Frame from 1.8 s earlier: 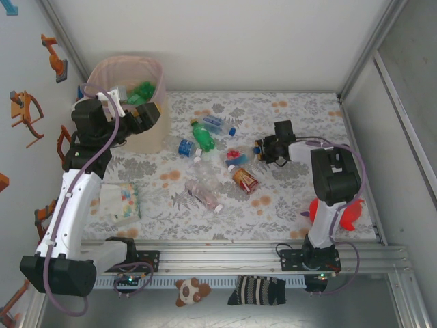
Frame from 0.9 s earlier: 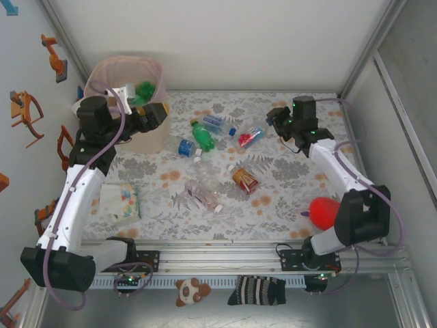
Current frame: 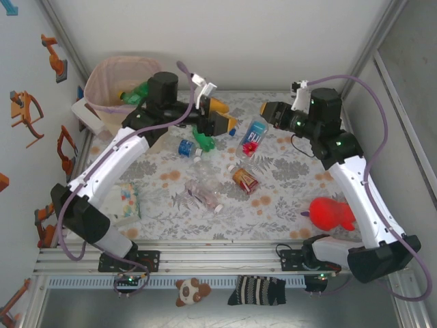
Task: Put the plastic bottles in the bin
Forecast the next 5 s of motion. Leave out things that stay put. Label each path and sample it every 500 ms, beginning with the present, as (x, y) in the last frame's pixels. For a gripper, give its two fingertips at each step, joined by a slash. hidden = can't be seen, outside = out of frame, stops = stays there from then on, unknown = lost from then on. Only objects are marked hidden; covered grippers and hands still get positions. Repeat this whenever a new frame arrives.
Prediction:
blue-capped bottle with red flower label: (253, 138) (256, 141) (255, 142) (255, 136) (252, 131) (217, 102) (161, 75) (126, 72) hidden hidden (117, 100)
robot's left gripper: (228, 111)/(235, 123) (250, 131)/(254, 144) (250, 134)/(256, 147) (256, 137)/(258, 146) (255, 137)/(258, 145) (218, 108)/(224, 116) (153, 80)/(166, 82) (113, 75)/(128, 76) (106, 97)/(121, 100) (107, 102)/(127, 106) (108, 89)/(130, 91)
robot's right gripper: (262, 107)/(267, 109) (261, 107)/(266, 109) (258, 109)/(263, 110) (263, 106)/(268, 107) (261, 105)/(272, 107) (268, 102)/(281, 104) (266, 104)/(279, 106) (266, 106)/(278, 108) stops

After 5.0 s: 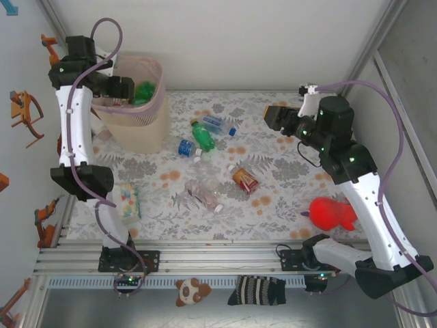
clear bottle with pink and white label: (203, 195) (203, 195) (203, 195) (203, 195) (203, 195) (203, 195) (203, 196) (200, 198) (191, 182) (167, 141) (138, 92)
robot's left gripper: (108, 89)/(130, 91) (140, 115)/(159, 116) (157, 149)/(171, 144) (167, 175)/(180, 165) (182, 193)/(196, 181) (193, 199)/(206, 188) (197, 200)/(207, 193) (194, 198)/(202, 192) (186, 182)/(195, 176) (163, 145)/(170, 141) (126, 94)/(133, 89)
robot's right gripper: (266, 108)/(279, 110) (268, 112)/(281, 114) (268, 115)/(281, 117) (269, 117)/(282, 118) (272, 117)/(285, 119) (276, 119)/(289, 120) (280, 120)/(293, 121) (281, 122)/(294, 124) (283, 122)/(296, 124) (280, 122)/(294, 123) (278, 121)/(291, 123)

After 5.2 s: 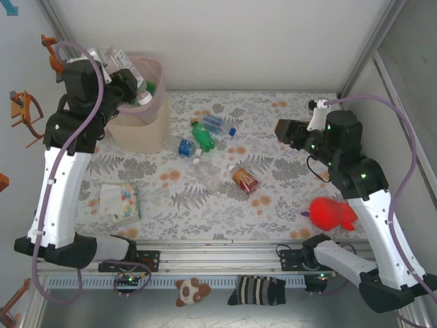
clear bottle with pink and white label: (128, 75) (117, 66) (118, 83) (119, 97) (122, 100) (122, 100) hidden hidden (122, 99) stops
robot's left gripper: (119, 80)/(127, 75) (109, 66)/(118, 65) (117, 91)/(125, 91) (114, 100)/(127, 99) (110, 90)/(127, 88) (127, 84)/(143, 83) (163, 93)/(179, 96) (180, 116)/(196, 120) (182, 143)/(199, 134) (182, 155)/(194, 139) (182, 156)/(191, 139)

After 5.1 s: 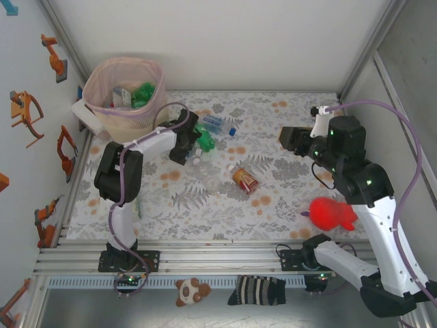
white-capped bottle with blue label: (182, 147) (182, 147) (184, 143) (187, 121) (177, 87) (145, 65) (114, 70) (123, 82) (127, 92) (132, 101) (134, 102)
robot's left gripper: (182, 157)/(190, 140) (183, 155)/(189, 143) (185, 152)/(190, 140) (191, 133)/(197, 120) (195, 89)/(202, 77) (140, 68)/(145, 53) (117, 77)/(117, 60) (129, 89)/(126, 71) (124, 88)/(120, 64) (112, 73)/(111, 51) (123, 90)/(126, 72)

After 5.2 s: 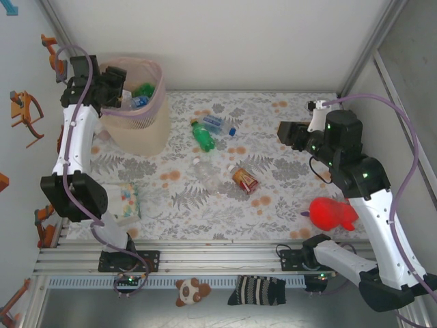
clear unlabelled bottle: (207, 175) (207, 175) (207, 175) (207, 175) (207, 175) (207, 175) (207, 175) (207, 175) (206, 174) (199, 160) (186, 135)
robot's left gripper: (120, 95)/(124, 77) (122, 98)/(126, 80) (124, 81)/(133, 65) (168, 103)/(183, 95) (182, 143)/(196, 135) (186, 159)/(196, 151) (191, 164)/(199, 156) (192, 165)/(199, 159) (193, 164)/(198, 159) (189, 145)/(195, 141) (177, 113)/(184, 112)

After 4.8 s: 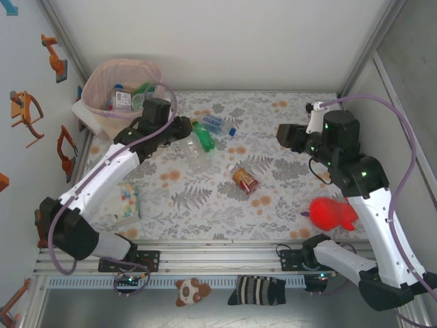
clear unlabelled bottle: (193, 147) (172, 111) (134, 94) (115, 89) (119, 96) (119, 98) (120, 100) (120, 102) hidden hidden (121, 102)
robot's left gripper: (181, 126)/(187, 124) (158, 80)/(166, 81) (115, 51)/(124, 52) (102, 60)/(110, 61) (121, 81)/(128, 82) (129, 94)/(141, 93) (124, 84)/(140, 83) (122, 76)/(139, 76) (143, 106)/(157, 105) (148, 121)/(160, 121) (149, 122)/(161, 121)
robot's right gripper: (280, 126)/(294, 127) (278, 125)/(292, 126) (276, 125)/(290, 126) (275, 123)/(288, 124) (275, 123)/(288, 124) (275, 123)/(288, 124) (274, 123)/(287, 124) (257, 130)/(269, 130) (235, 151)/(247, 147) (231, 163)/(241, 157) (228, 171)/(237, 165)

